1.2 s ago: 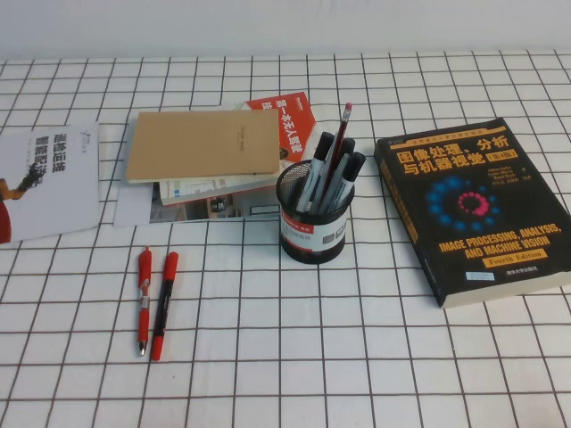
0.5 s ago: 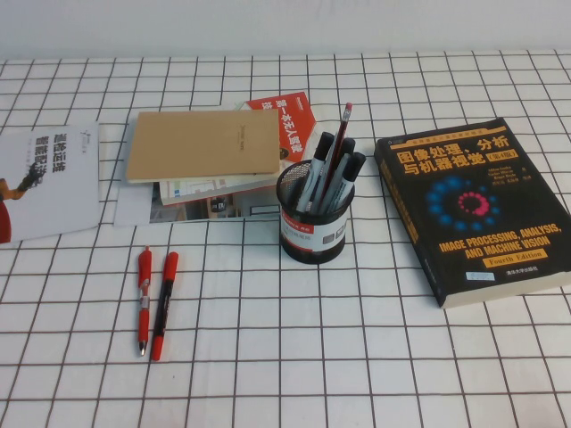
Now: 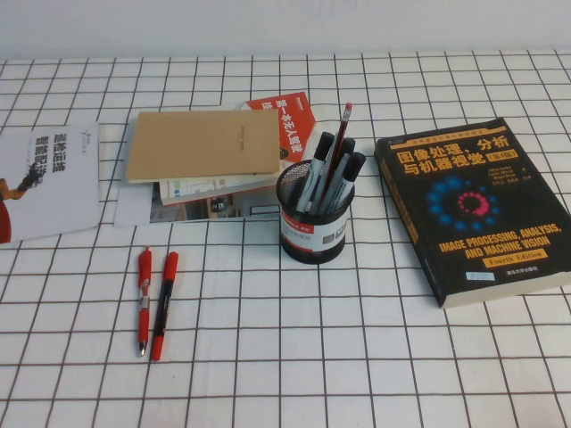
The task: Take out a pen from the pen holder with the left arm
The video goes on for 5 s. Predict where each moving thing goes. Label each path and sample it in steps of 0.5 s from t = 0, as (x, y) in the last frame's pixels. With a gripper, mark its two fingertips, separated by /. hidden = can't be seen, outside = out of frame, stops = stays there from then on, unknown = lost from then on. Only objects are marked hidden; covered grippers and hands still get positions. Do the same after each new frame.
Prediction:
white marker with black cap: (309, 187) (309, 187) (309, 187) (309, 187) (309, 187) (309, 187) (309, 187) (308, 187) (306, 187) (300, 187) (305, 176)
black mesh pen holder: (315, 212) (315, 212) (315, 212) (315, 212) (315, 212) (315, 212) (315, 212) (315, 212) (316, 212) (303, 210) (304, 212)
black robot gripper: outside outside outside outside outside (261, 127)/(243, 111) (301, 144)/(276, 114) (324, 155)/(298, 121) (324, 156)/(306, 133) (325, 143)/(320, 133) (330, 130)/(327, 120)

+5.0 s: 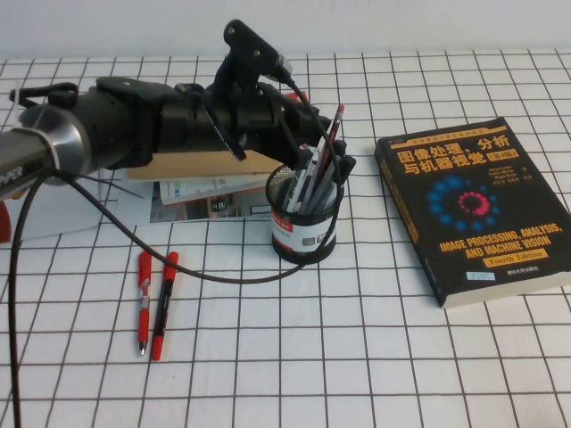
white marker with black cap: (305, 176) (243, 193) (180, 211) (153, 237) (180, 273) (195, 298) (193, 304) stops
black robot gripper: (330, 130)/(327, 120) (266, 141)/(270, 135) (202, 151)/(213, 150) (171, 175)/(186, 176) (188, 217)/(203, 218) (189, 226)/(209, 228) (167, 185)/(196, 191) outside outside outside outside

